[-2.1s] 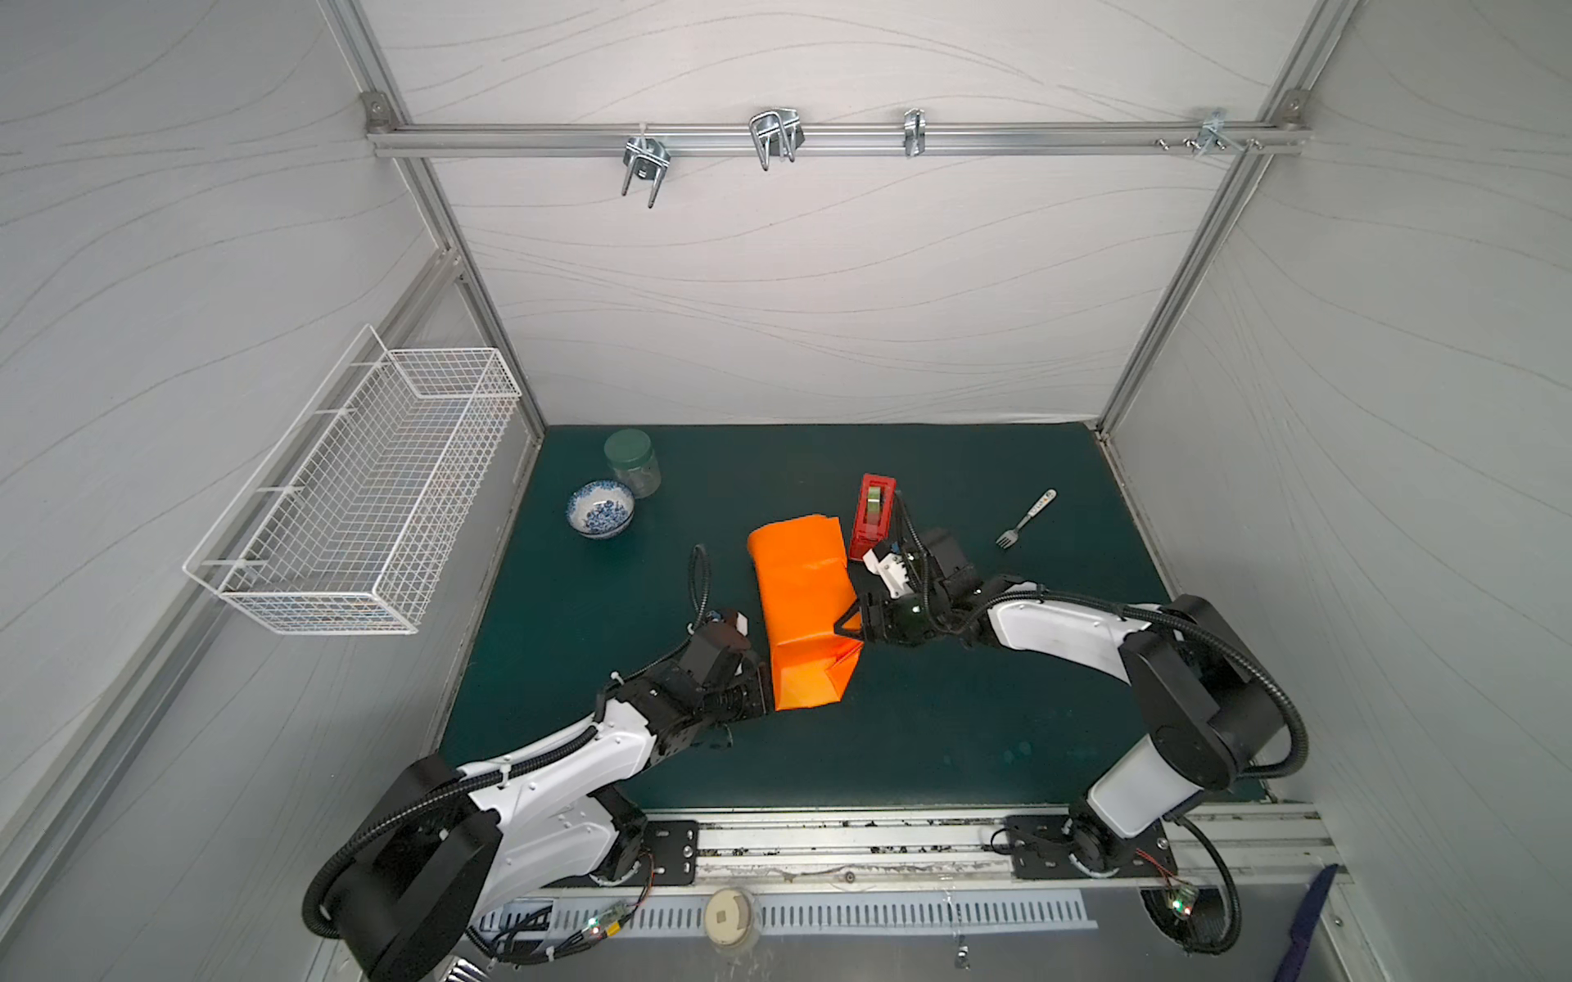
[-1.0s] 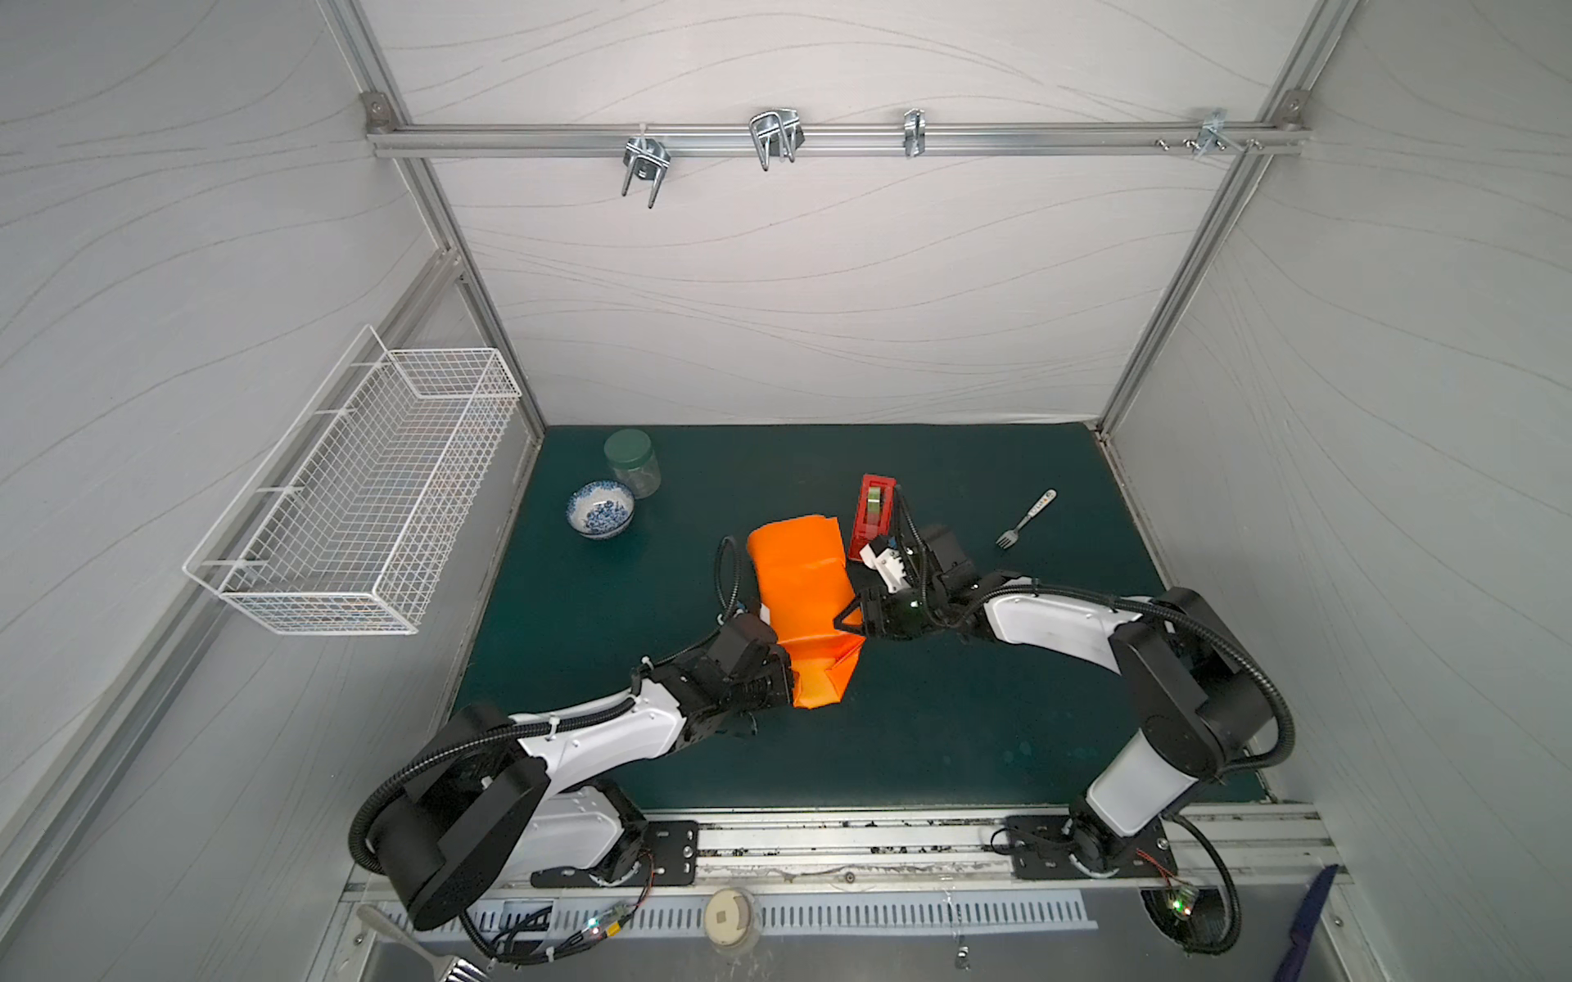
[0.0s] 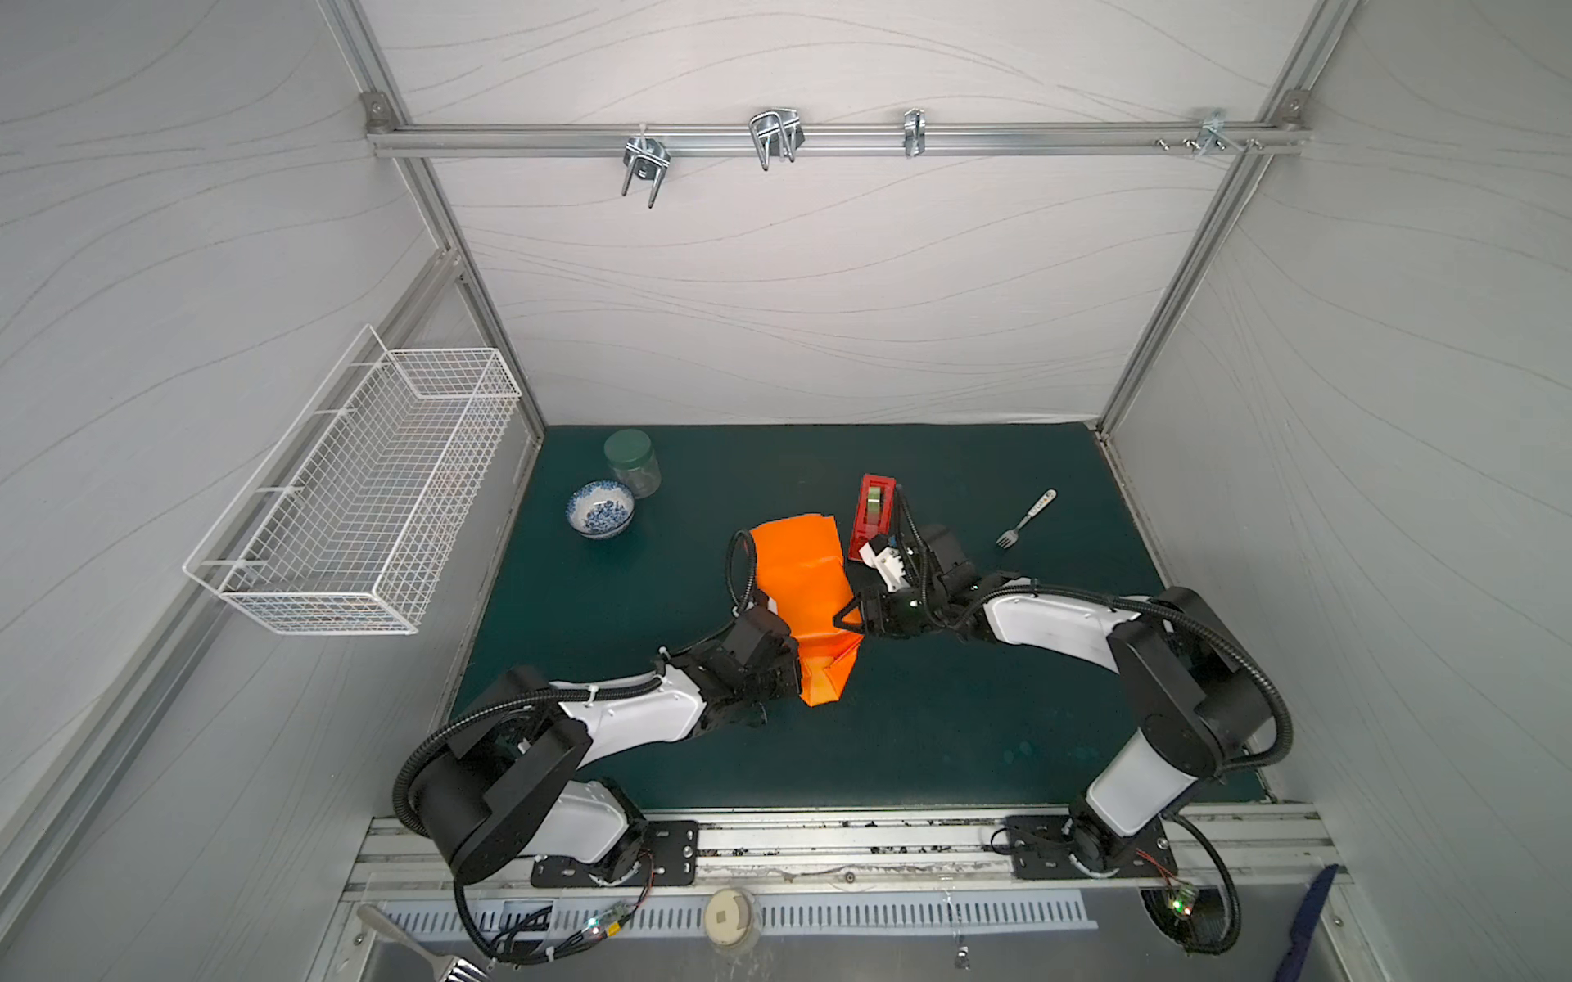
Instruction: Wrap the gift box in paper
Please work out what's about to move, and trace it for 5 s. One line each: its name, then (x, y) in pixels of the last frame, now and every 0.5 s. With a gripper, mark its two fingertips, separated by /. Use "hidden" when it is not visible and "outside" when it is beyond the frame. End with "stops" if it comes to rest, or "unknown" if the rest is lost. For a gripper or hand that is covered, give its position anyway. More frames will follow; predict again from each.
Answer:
left gripper: (801, 663)/(803, 673) (803, 663)/(806, 673) (808, 660)/(808, 670) (808, 660)/(811, 670) (802, 663)/(803, 673) (798, 665)/(801, 675) (807, 680)/(809, 689) (817, 696)/(820, 706) (813, 695)/(815, 705) (803, 673)/(806, 683) (803, 665)/(806, 674)

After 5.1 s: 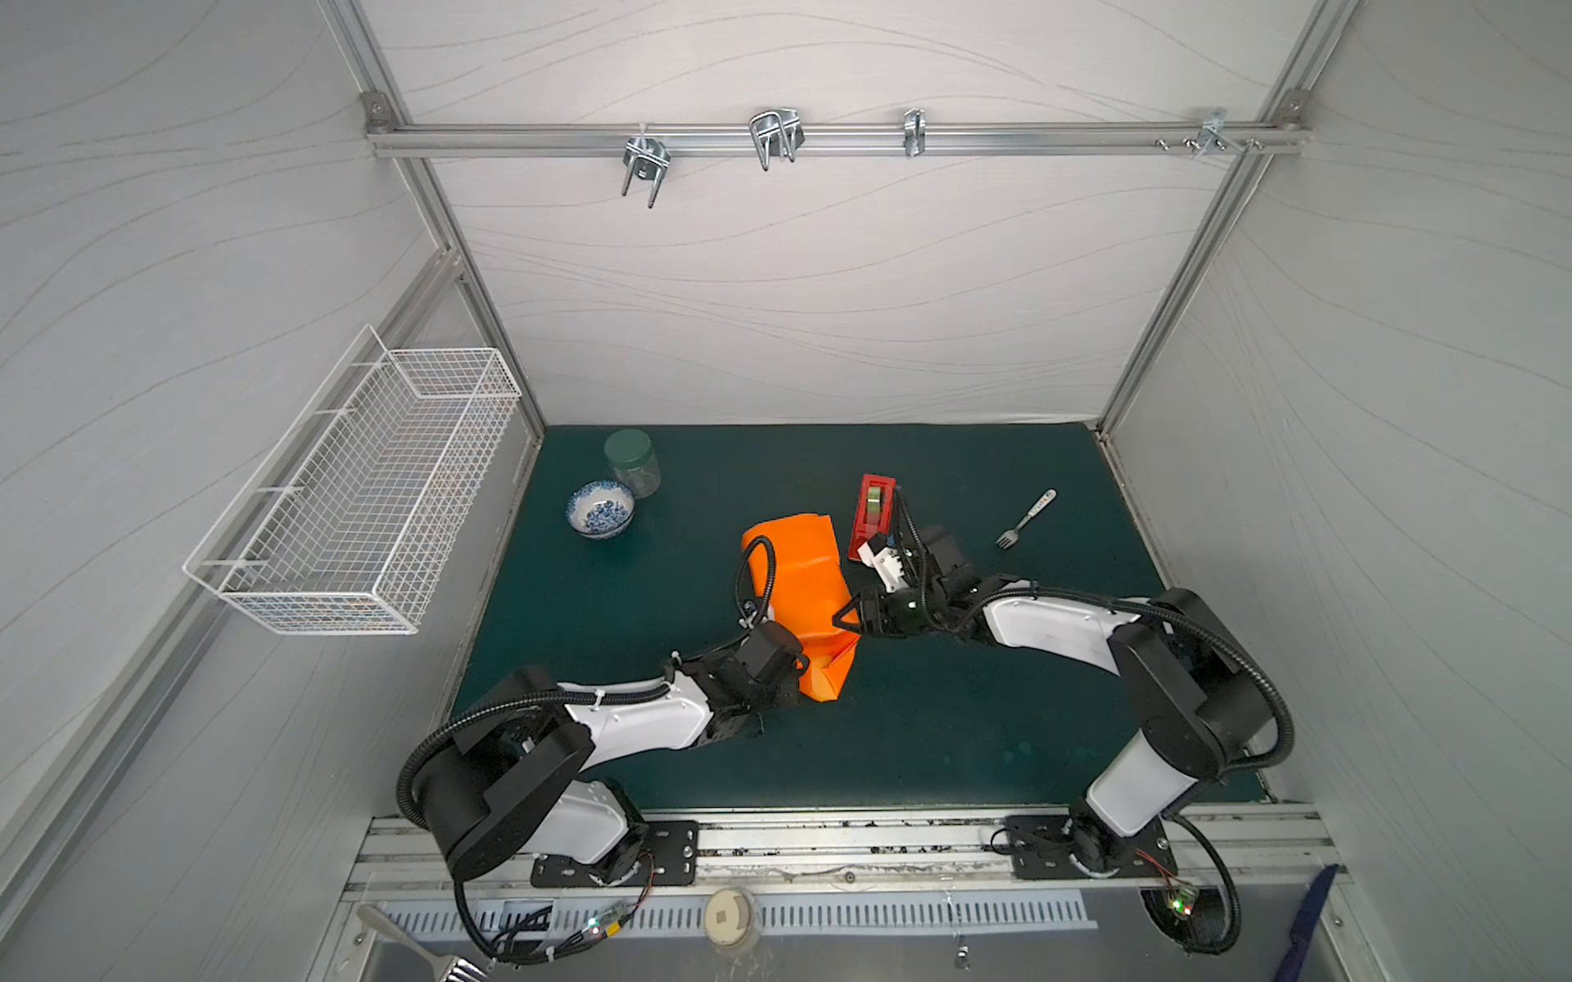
left gripper: (803, 663)/(806, 673) (807, 665)/(809, 675) (811, 674)/(814, 684) (819, 684)/(822, 693) (830, 692)/(833, 702) (812, 678)/(813, 701) (785, 669)/(784, 707) (792, 688)/(788, 723) stops
right gripper: (833, 621)/(838, 628) (833, 621)/(838, 628) (833, 621)/(838, 628) (833, 621)/(838, 628) (833, 621)/(838, 628) (849, 607)/(853, 616) (866, 627)/(868, 640) (842, 690)/(845, 702) (829, 690)/(832, 703) stops

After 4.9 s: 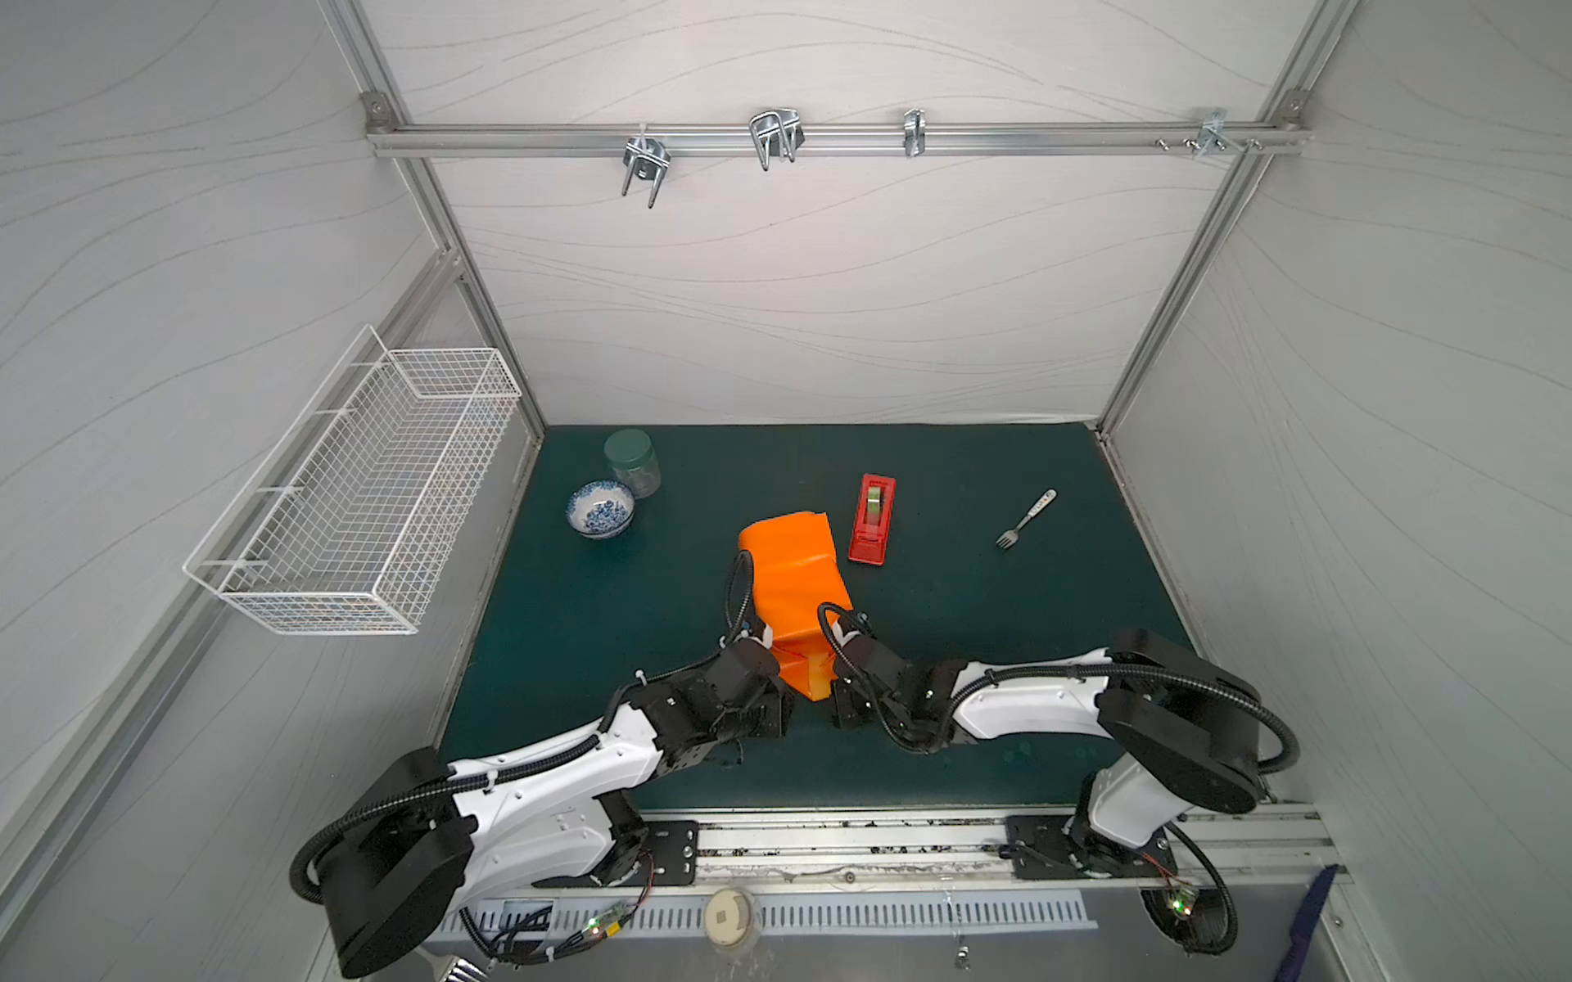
left gripper: (793, 695)/(786, 729) (796, 695)/(786, 732) (811, 692)/(794, 732) (824, 686)/(806, 729) (822, 682)/(806, 727) (822, 680)/(810, 719) (823, 680)/(817, 703) (823, 674)/(820, 687) (819, 663)/(816, 675) stops
right gripper: (823, 690)/(825, 705) (823, 687)/(825, 702) (859, 670)/(862, 684) (905, 656)/(907, 668) (920, 657)/(922, 668) (929, 656)/(931, 666) (931, 655)/(933, 665) (927, 662)/(929, 671) (874, 699)/(877, 709) (835, 691)/(837, 701) (825, 680)/(828, 690)

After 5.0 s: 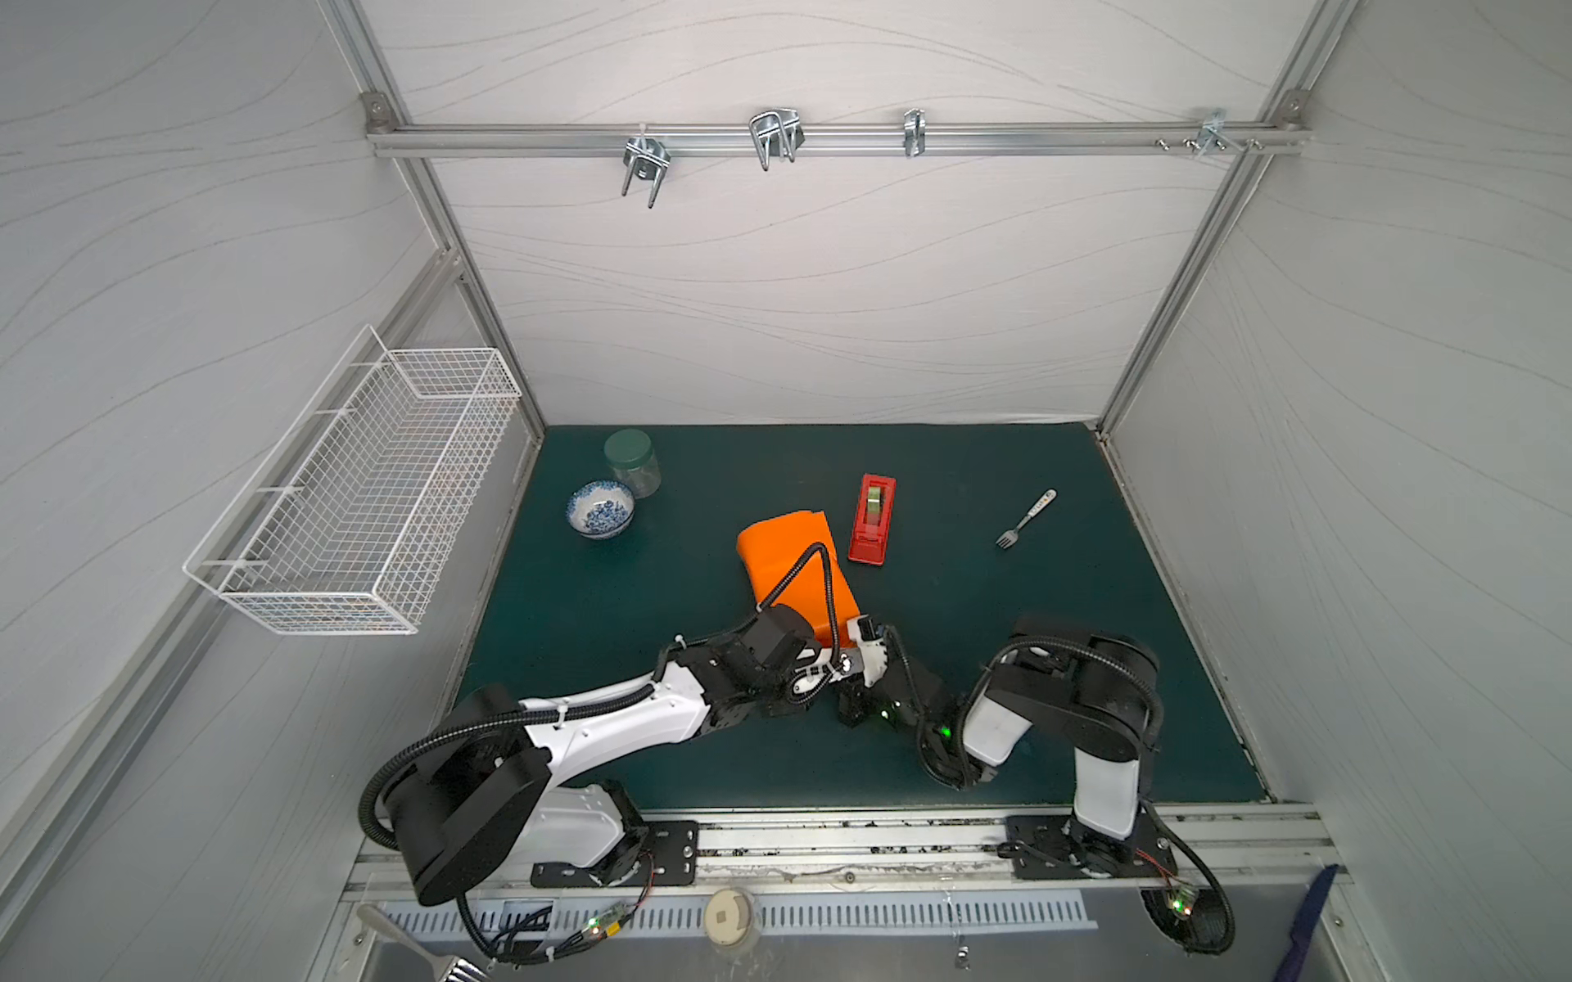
left gripper: (818, 655)/(816, 668) (803, 663)/(801, 702) (803, 670)/(806, 709) (808, 658)/(813, 702) (808, 648)/(818, 687) (806, 645)/(816, 683) (805, 641)/(814, 679) stops
right gripper: (825, 680)/(828, 690) (825, 680)/(828, 690) (825, 680)/(828, 690) (825, 680)/(828, 690) (828, 678)/(830, 687) (835, 666)/(837, 676) (842, 655)/(844, 665) (847, 645)/(849, 655) stops

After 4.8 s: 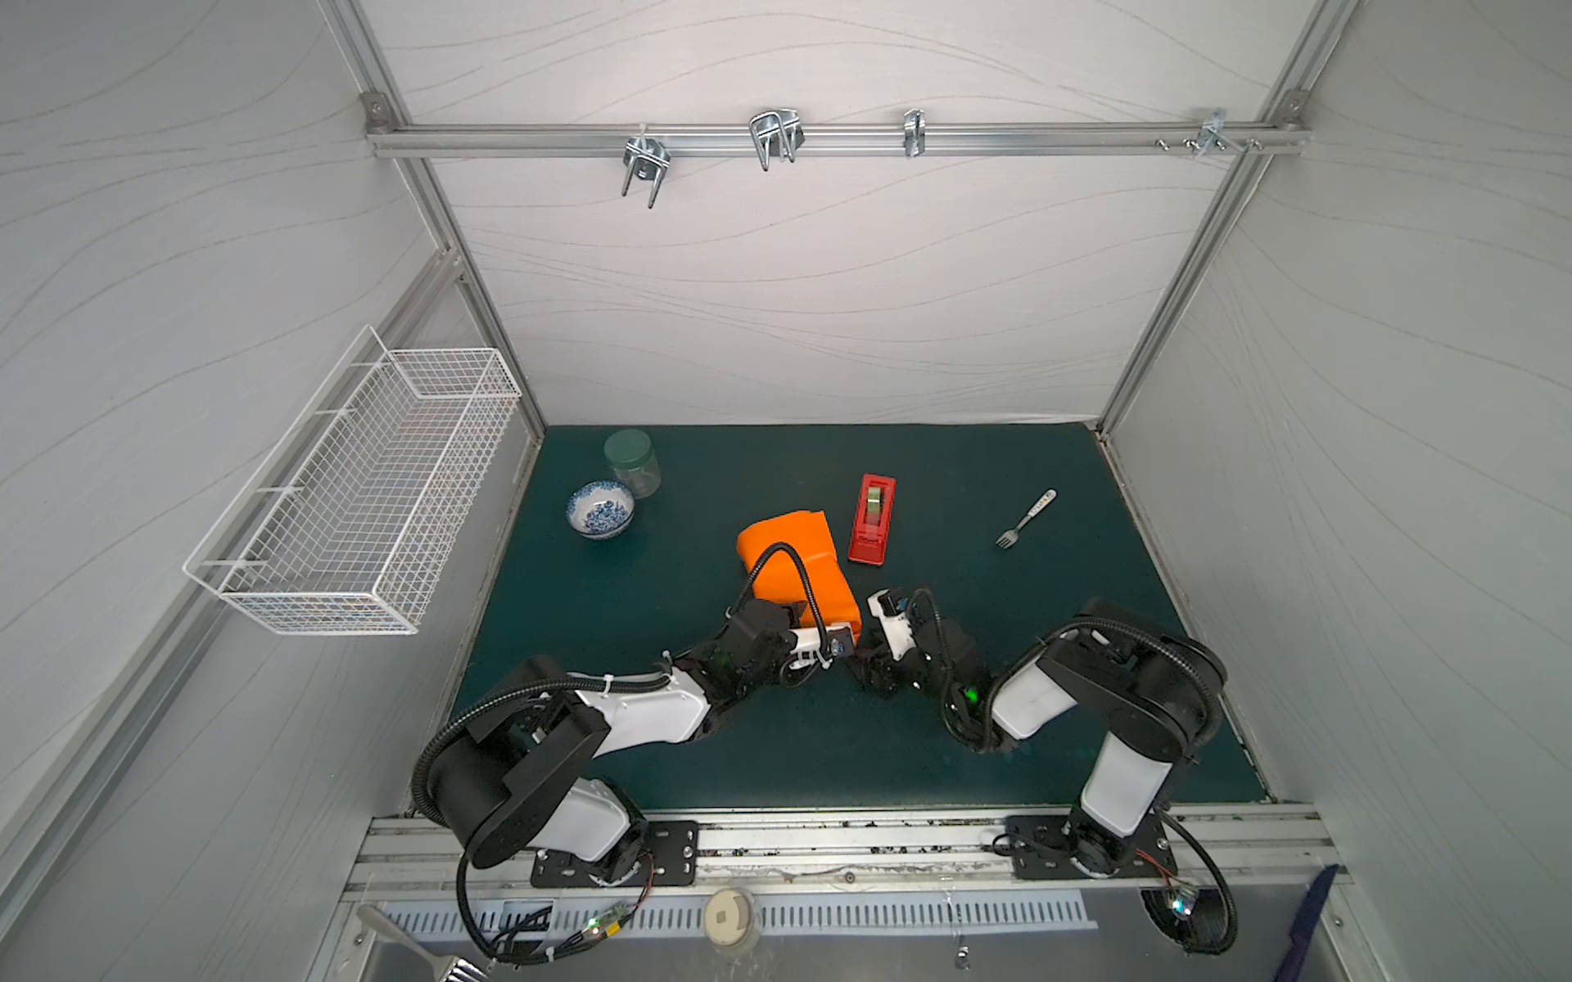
left gripper: (806, 631)/(818, 668) (803, 631)/(813, 670) (803, 631)/(813, 670) (802, 632)/(813, 673) (801, 634)/(813, 676) (798, 639)/(811, 680) (782, 654)/(798, 692) (764, 668)/(790, 696) (767, 669)/(797, 683) (785, 660)/(812, 675) (787, 650)/(812, 662)

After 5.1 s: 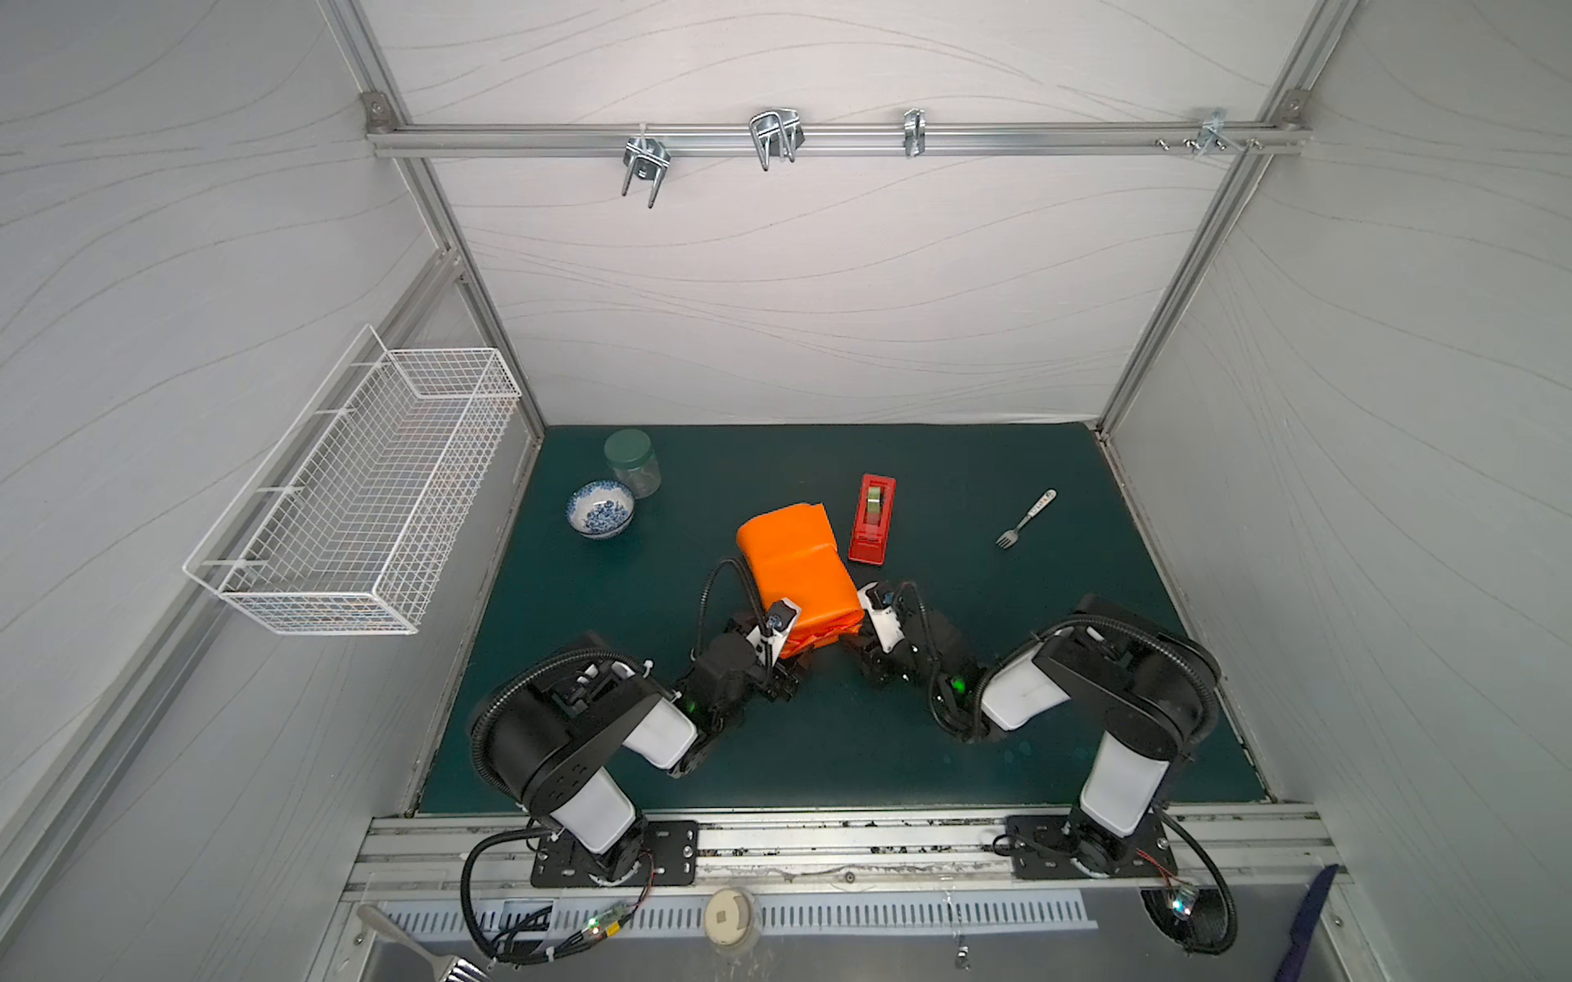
right gripper: (840, 636)/(842, 646) (842, 636)/(845, 646) (850, 637)/(853, 646) (874, 617)/(876, 625) (908, 570)/(911, 580) (894, 550)/(896, 560) (879, 530)/(882, 540) (876, 530)/(879, 540) stops

